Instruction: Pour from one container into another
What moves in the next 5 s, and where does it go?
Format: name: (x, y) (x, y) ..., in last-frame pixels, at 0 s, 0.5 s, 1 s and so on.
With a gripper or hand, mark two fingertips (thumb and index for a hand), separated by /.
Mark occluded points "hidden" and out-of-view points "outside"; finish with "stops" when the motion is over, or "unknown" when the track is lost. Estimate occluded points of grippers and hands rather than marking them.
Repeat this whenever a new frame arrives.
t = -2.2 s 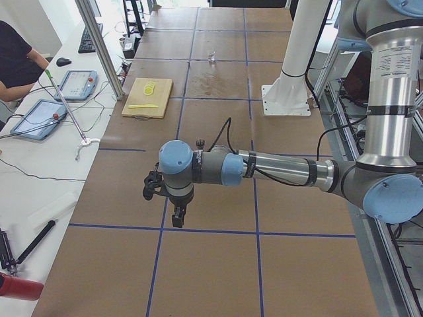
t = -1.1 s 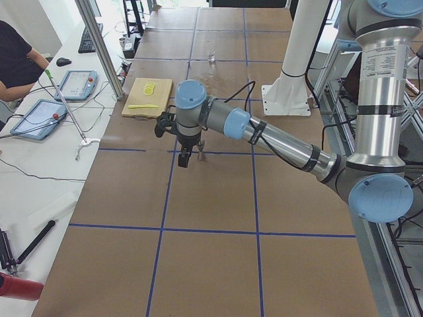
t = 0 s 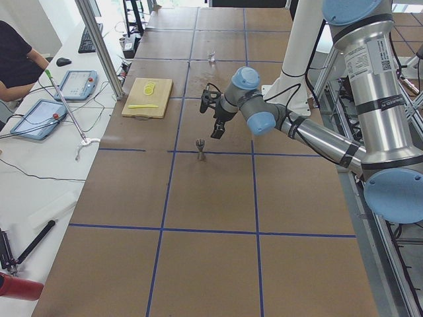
robot's left gripper: (213, 137)/(215, 119) (219, 137)/(220, 121) (225, 142)/(224, 127) (218, 145)/(216, 132) (211, 151)/(209, 138) (207, 157)/(205, 144) (205, 155)/(202, 143) (203, 155)/(201, 143) (200, 155)/(198, 144) (198, 156)/(196, 146) (197, 158)/(196, 150)

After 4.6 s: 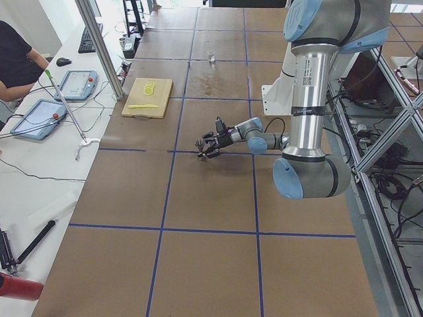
steel jigger: (200, 150) (200, 150) (200, 144) (200, 136) (200, 121) (200, 114) (201, 106) (203, 97) (204, 89) (202, 89) (201, 89)
robot's left gripper: (198, 156)/(196, 147) (197, 158)/(196, 150) (196, 155)/(195, 152) (196, 142)/(195, 139) (195, 127)/(195, 124) (194, 121)/(194, 119) (196, 111)/(196, 108) (196, 101)/(197, 99) (199, 92)/(201, 90) (196, 89)/(198, 87) (195, 90)/(196, 88)
robot's right gripper: (206, 8)/(208, 4) (206, 8)/(208, 4) (207, 8)/(209, 4) (208, 10)/(210, 6) (212, 20)/(215, 17) (216, 25)/(218, 21) (217, 28)/(217, 23) (217, 33)/(217, 28) (216, 37)/(217, 31) (218, 42)/(218, 35) (218, 47)/(218, 41)

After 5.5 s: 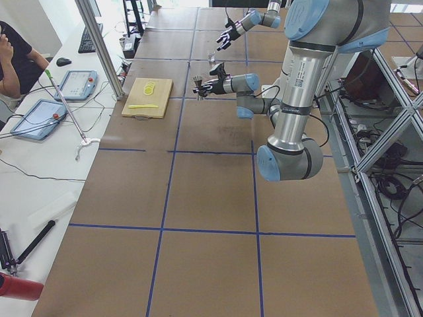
person's left-side hand: (1, 40)/(3, 34) (1, 40)/(2, 34) (1, 40)/(2, 34) (1, 41)/(3, 37) (1, 42)/(2, 38) (5, 43)/(6, 40) (18, 50)/(21, 48) (32, 56)/(36, 56) (44, 62)/(48, 63) outside outside
robot's right gripper: (218, 52)/(218, 44) (216, 57)/(216, 49) (216, 59)/(216, 52) (215, 61)/(215, 53) (213, 60)/(213, 52) (210, 62)/(210, 54) (210, 63)/(210, 55) stops

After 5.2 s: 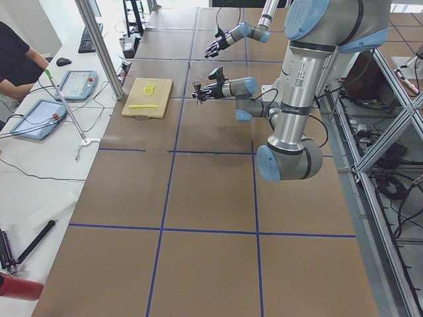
steel jigger: (198, 93) (200, 87) (202, 82) (203, 79) (204, 76) (205, 75) (205, 75) (208, 72) (210, 70) stops
small clear glass cup: (208, 54) (206, 49) (205, 46) (205, 45) stops
person's left-side hand: outside outside outside outside (43, 59)/(49, 61) (44, 58)/(50, 60) (44, 56)/(50, 58) (40, 54)/(47, 56) (36, 51)/(43, 54) (43, 57)/(49, 59) (43, 56)/(49, 58)
robot's left gripper: (193, 96)/(195, 94) (195, 88)/(197, 86) (199, 85)/(201, 83) (201, 81)/(202, 79) (200, 79)/(202, 77) (200, 80)/(202, 78) (202, 79)/(204, 77) (205, 76)/(207, 74) (207, 73)/(209, 72) stops
robot's right gripper: (206, 59)/(206, 55) (204, 53)/(204, 50) (205, 51)/(203, 46) (206, 51)/(203, 46) (205, 51)/(202, 46) (204, 51)/(201, 46) stops

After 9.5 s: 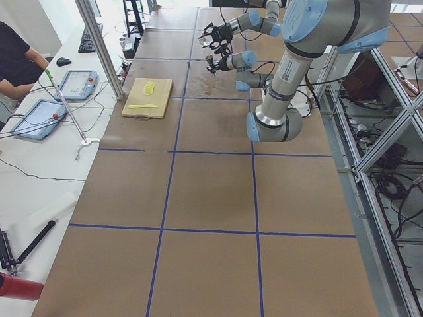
small clear glass cup: (204, 42) (204, 41) (204, 41) (204, 41) (204, 41) (204, 40) (204, 39) (202, 36) (200, 33) stops
robot's right gripper: (202, 49)/(199, 41) (202, 48)/(199, 41) (202, 48)/(199, 40) (203, 48)/(199, 40) (203, 48)/(200, 39) (203, 47)/(199, 39) (202, 47)/(199, 39) (202, 46)/(199, 38) (198, 41)/(196, 33) (196, 38)/(194, 30) (195, 37)/(194, 29)

